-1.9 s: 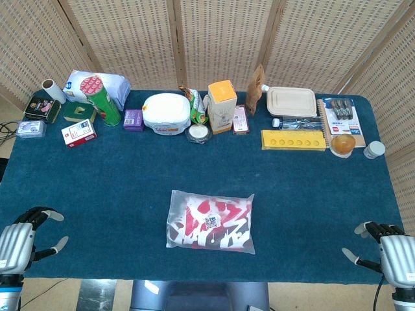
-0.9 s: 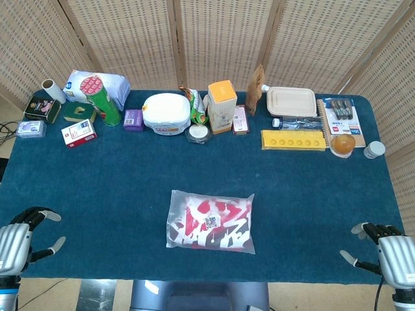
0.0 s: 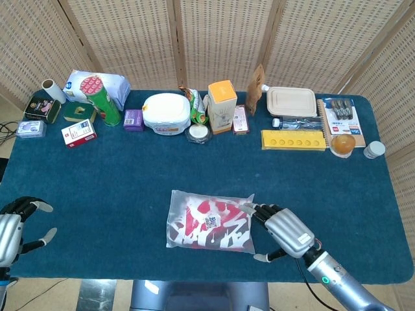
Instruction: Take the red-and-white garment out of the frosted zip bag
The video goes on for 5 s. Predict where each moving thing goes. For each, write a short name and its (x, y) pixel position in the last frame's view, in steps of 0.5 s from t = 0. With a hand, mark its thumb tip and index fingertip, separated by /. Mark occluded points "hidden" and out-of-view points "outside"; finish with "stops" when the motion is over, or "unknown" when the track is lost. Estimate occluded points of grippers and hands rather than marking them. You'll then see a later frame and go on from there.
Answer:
frosted zip bag: (211, 221) (211, 221) (211, 221) (210, 217) (210, 208) (210, 208) (210, 208) (210, 213) (215, 221) (215, 226) (208, 226)
red-and-white garment: (211, 222) (211, 222) (211, 222) (210, 218) (211, 209) (211, 209) (211, 209) (211, 214) (215, 223) (213, 228) (207, 228)
left robot hand: (56, 229)/(52, 210) (45, 228)/(40, 209) (37, 231)/(31, 213) (33, 233)/(27, 215) (30, 234)/(25, 215) (29, 235)/(23, 217) (19, 238)/(12, 220) (21, 239)/(14, 221) (33, 233)/(29, 214) (66, 222)/(68, 203) (110, 227)/(115, 212)
right robot hand: (254, 257)/(239, 207) (230, 244)/(215, 190) (222, 240)/(204, 190) (219, 228)/(198, 190) (215, 213)/(195, 178) (220, 231)/(197, 193) (219, 224)/(197, 189) (215, 226)/(196, 196) (217, 230)/(203, 204) (217, 234)/(206, 205) (211, 233)/(201, 205)

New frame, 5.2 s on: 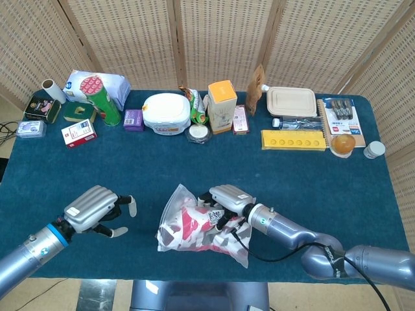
frosted zip bag: (206, 225) (204, 225) (202, 227) (203, 227) (204, 226) (202, 229) (202, 231) (205, 224) (208, 217) (209, 216) (212, 216)
red-and-white garment: (204, 228) (202, 227) (201, 229) (202, 229) (203, 228) (202, 231) (201, 232) (204, 226) (206, 218) stops
left robot hand: (127, 229)/(134, 215) (139, 231)/(145, 218) (153, 234)/(158, 217) (156, 236)/(159, 219) (154, 237)/(157, 219) (159, 240)/(161, 221) (166, 246)/(169, 227) (164, 242)/(167, 229) (162, 227)/(163, 219) (160, 219)/(161, 211) (160, 218)/(161, 210)
right robot hand: (209, 233)/(199, 205) (207, 232)/(198, 204) (204, 234)/(196, 206) (205, 234)/(197, 206) (206, 233)/(198, 205) (205, 236)/(196, 208) (203, 237)/(194, 209) (208, 228)/(198, 200) (212, 220)/(205, 192) (214, 220)/(207, 193) (218, 219)/(212, 193)

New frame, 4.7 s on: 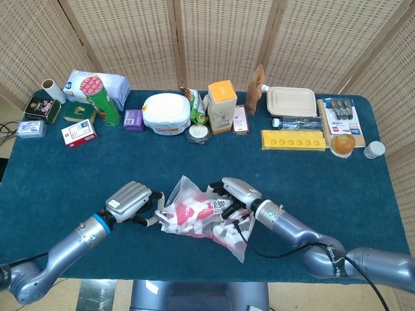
frosted zip bag: (209, 216) (214, 215) (217, 213) (216, 211) (213, 217) (212, 217) stops
left robot hand: (158, 218)/(160, 210) (161, 218)/(163, 210) (165, 214)/(166, 208) (167, 207)/(168, 201) (168, 205)/(170, 200) (168, 206)/(170, 200) (168, 207)/(171, 202) (168, 208)/(171, 204) stops
right robot hand: (214, 220)/(208, 194) (220, 218)/(214, 192) (228, 212)/(221, 182) (237, 204)/(228, 162) (248, 210)/(234, 173) (260, 233)/(244, 211) (260, 243)/(244, 231) (250, 245)/(237, 241) (241, 248)/(230, 246) (233, 249)/(223, 247) (229, 250)/(221, 249)

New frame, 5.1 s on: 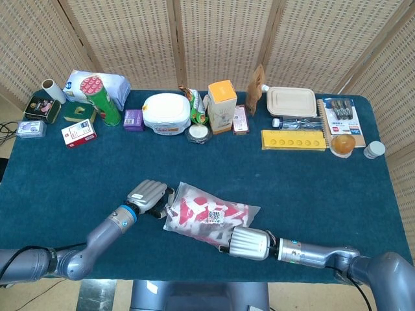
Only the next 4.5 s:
frosted zip bag: (210, 220) (210, 220) (210, 221) (212, 219) (216, 214) (227, 207) (241, 201) (250, 192) (251, 187) (251, 186)
red-and-white garment: (207, 220) (207, 221) (205, 222) (200, 218) (192, 212) (175, 203) (161, 196) (155, 195) stops
left robot hand: (167, 211)/(169, 206) (166, 210)/(168, 206) (163, 208)/(165, 204) (155, 204)/(157, 199) (146, 199)/(148, 194) (129, 189)/(131, 184) (117, 179)/(119, 174) (113, 182)/(121, 149) (100, 185)/(102, 137) (70, 193)/(62, 145)
right robot hand: (228, 250)/(220, 249) (230, 252)/(223, 250) (232, 251)/(226, 250) (239, 244)/(233, 242) (248, 236)/(243, 234) (261, 226)/(255, 223) (274, 217)/(268, 214) (285, 211)/(279, 199) (291, 222)/(283, 184) (309, 210)/(311, 169)

